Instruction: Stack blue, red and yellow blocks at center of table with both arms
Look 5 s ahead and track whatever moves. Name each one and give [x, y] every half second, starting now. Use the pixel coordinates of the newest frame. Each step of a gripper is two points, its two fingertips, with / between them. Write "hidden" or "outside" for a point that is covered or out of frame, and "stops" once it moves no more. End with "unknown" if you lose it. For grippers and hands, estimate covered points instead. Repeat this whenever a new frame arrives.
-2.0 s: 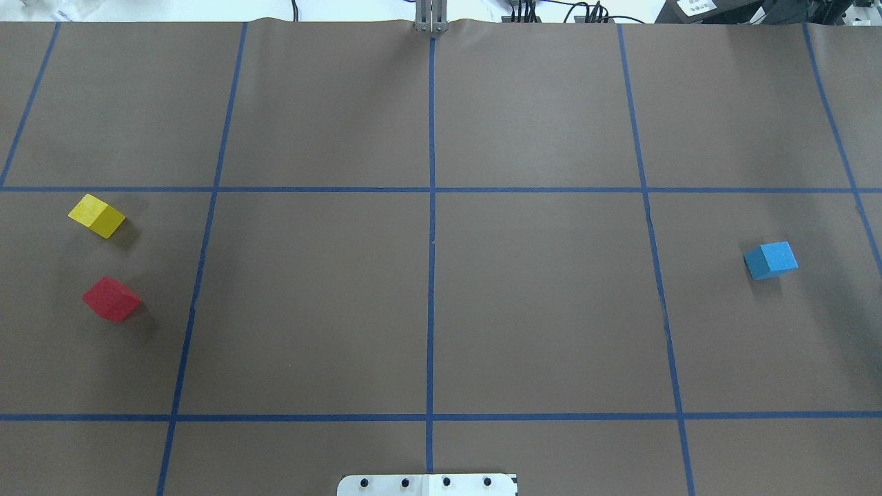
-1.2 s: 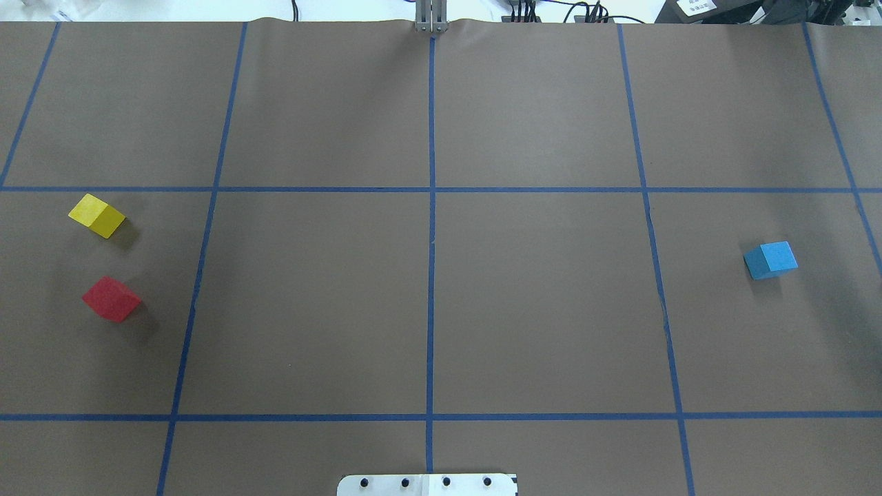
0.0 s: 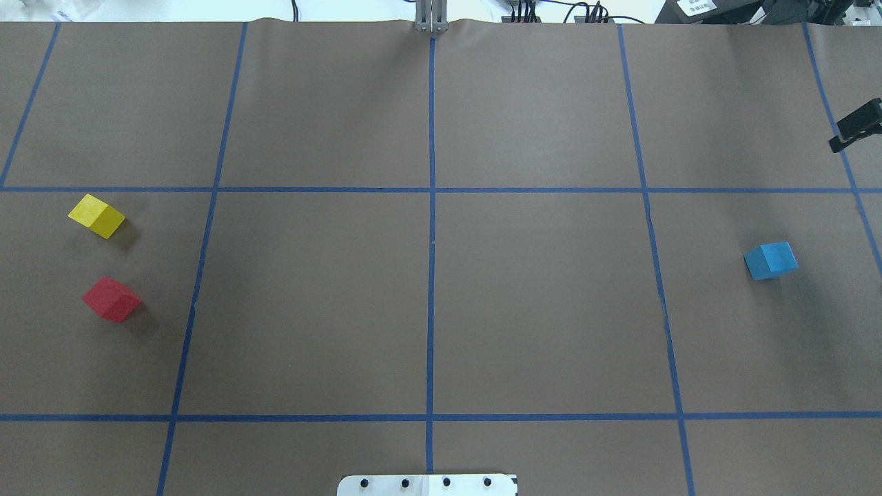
blue block: [770, 260] [770, 260] [770, 260] [770, 260] [770, 260] [686, 228] [599, 194] [527, 178] [485, 202] [444, 225] [428, 236]
robot's right gripper: [791, 167]/[842, 163] [755, 223]/[802, 216] [744, 250]/[791, 241] [754, 265]/[801, 256] [757, 269]/[790, 262] [744, 246]/[770, 242] [640, 165]/[669, 164] [489, 185]/[519, 183] [426, 229]/[456, 228] [417, 238]/[446, 237] [404, 233]/[445, 234]

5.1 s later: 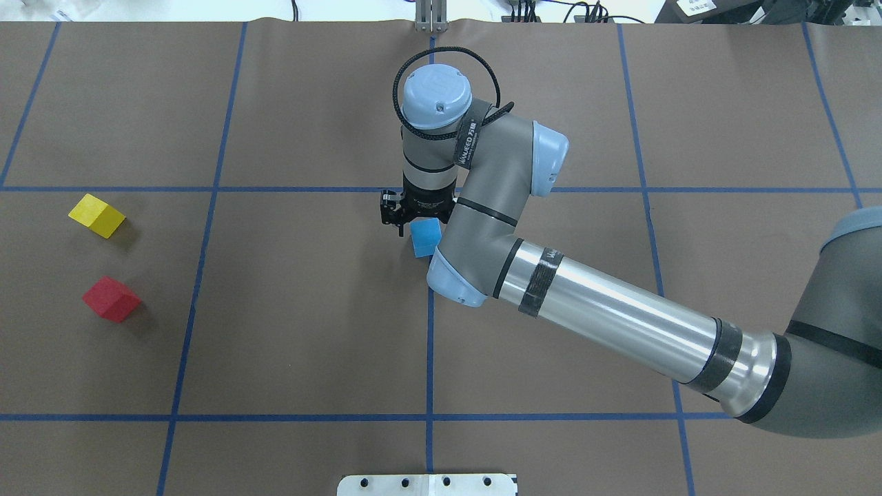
red block: [112, 299] [112, 299] [112, 299] [112, 299] [112, 299] [112, 299] [112, 299] [115, 297] [122, 291] [176, 272] [295, 239]
robot's left gripper: outside outside/[1, 124] outside/[64, 180] [18, 258]/[77, 231] [47, 291]/[102, 258] [65, 297]/[118, 265] [73, 306]/[125, 276] [88, 306]/[138, 278] [106, 297]/[136, 282] [130, 272]/[165, 263] [280, 217]/[315, 212]
robot's right gripper: [402, 227]/[446, 229] [441, 166]/[493, 172] [525, 132]/[576, 136] [547, 138]/[597, 140] [549, 141]/[599, 143] [551, 143]/[602, 145] [553, 145]/[603, 146] [554, 146]/[604, 148] stops

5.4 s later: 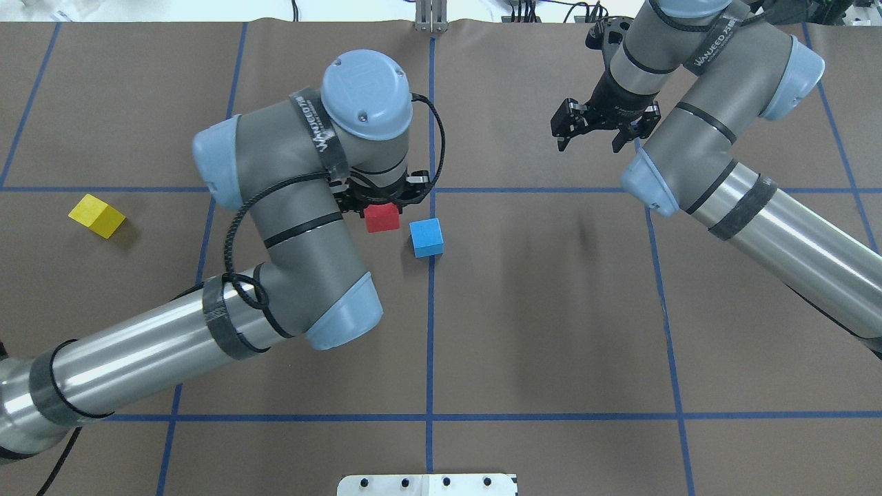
red block: [382, 215] [417, 217] stops
robot's left gripper: [360, 212]/[393, 208] [408, 219]/[438, 215] [410, 221]/[440, 217] [406, 221]/[441, 216] [377, 198]/[432, 189] [202, 168]/[263, 174] [58, 180]/[113, 203] [51, 192]/[98, 219] [59, 198]/[101, 223] [64, 197]/[107, 221] [71, 198]/[109, 219]

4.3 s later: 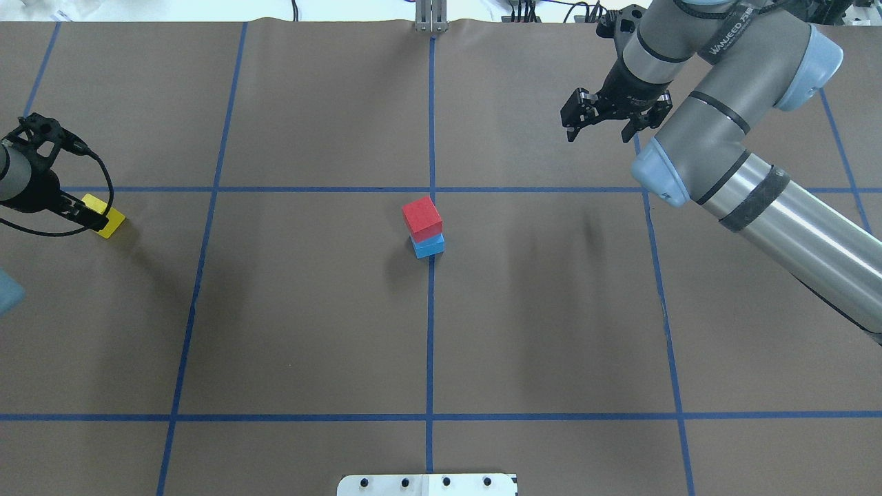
yellow block: [96, 215] [95, 215] [94, 215] [125, 182] [206, 143] [338, 156] [398, 171] [408, 183] [417, 195] stops
robot's left gripper: [60, 199]/[103, 223] [68, 196]/[110, 220] [83, 208]/[108, 221] [95, 173]/[123, 183] [185, 137]/[223, 135] [349, 162]/[383, 150] [386, 182]/[417, 168] [396, 195]/[425, 181] [400, 201]/[430, 187] stops
robot's right gripper: [570, 140]/[620, 140] [571, 140]/[620, 141] [571, 139]/[621, 140] [573, 136]/[623, 137] [574, 136]/[624, 136] [577, 135]/[627, 135] [580, 136]/[630, 136] [582, 135]/[632, 135] stops

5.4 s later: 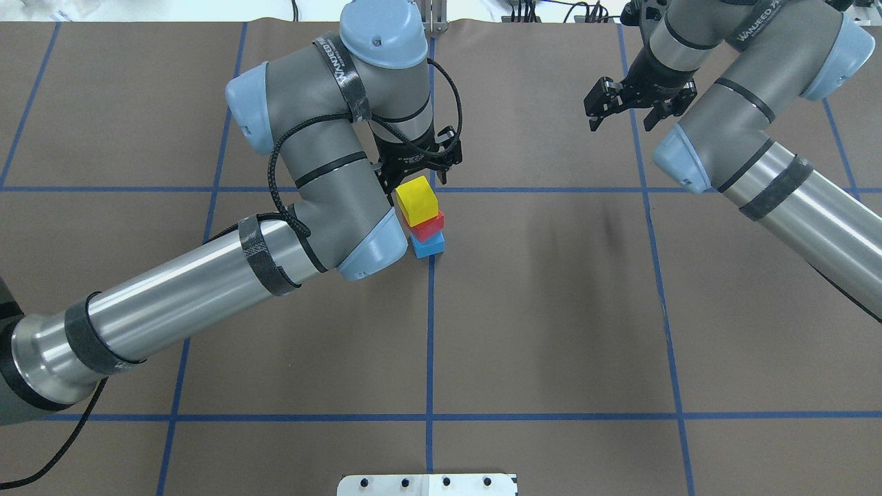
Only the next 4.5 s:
robot's left gripper: [394, 200]/[438, 182] [381, 187]/[437, 167] [171, 183]/[236, 182] outside outside outside outside stops
robot's right gripper: [592, 129]/[641, 129] [612, 120]/[662, 119] [695, 121]/[744, 118] [765, 128]/[816, 123] [856, 126]/outside outside outside outside outside outside

